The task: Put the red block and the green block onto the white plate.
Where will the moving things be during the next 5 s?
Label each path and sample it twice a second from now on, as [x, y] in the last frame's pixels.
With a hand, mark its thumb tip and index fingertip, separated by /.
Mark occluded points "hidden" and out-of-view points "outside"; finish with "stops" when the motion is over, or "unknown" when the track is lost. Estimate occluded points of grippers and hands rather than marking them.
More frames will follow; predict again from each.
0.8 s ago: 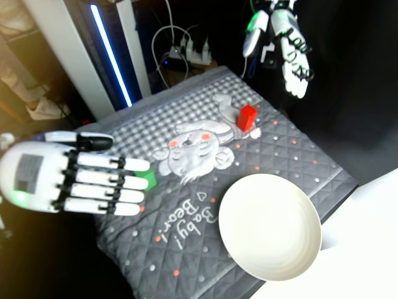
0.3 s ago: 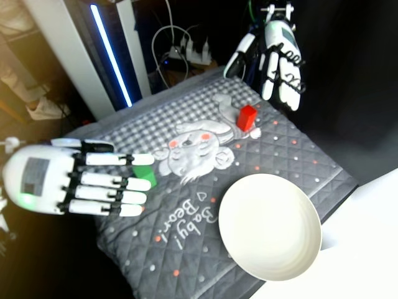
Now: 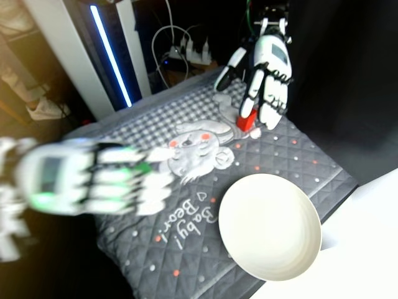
red block: [247, 118] [247, 118] [247, 118] [246, 117] [243, 114] [250, 116] [284, 156] [279, 174] [276, 184] stops
green block: [145, 177] [145, 177] [145, 177] [145, 177] [141, 174] [142, 176] [226, 184] [239, 197] [247, 204] stops
white plate: [270, 227] [270, 227] [270, 227] [270, 227] [270, 227] [270, 227] [270, 227] [264, 207] [261, 195] stops
left robot hand: [126, 148]/[173, 153] [139, 156]/[186, 163] [137, 165]/[182, 173] [134, 171]/[174, 180] [132, 174]/[164, 181] [133, 176]/[167, 185] [218, 182]/[255, 194] [224, 171]/[286, 192] [201, 149]/[272, 170] [138, 124]/[185, 141] [104, 118]/[126, 144]
right robot hand: [217, 89]/[244, 116] [224, 98]/[249, 130] [226, 102]/[248, 136] [229, 107]/[246, 138] [232, 113]/[234, 125] [241, 116]/[243, 130] [268, 154]/[277, 166] [267, 160]/[289, 181] [261, 139]/[289, 163] [243, 83]/[280, 96] [231, 57]/[279, 56]

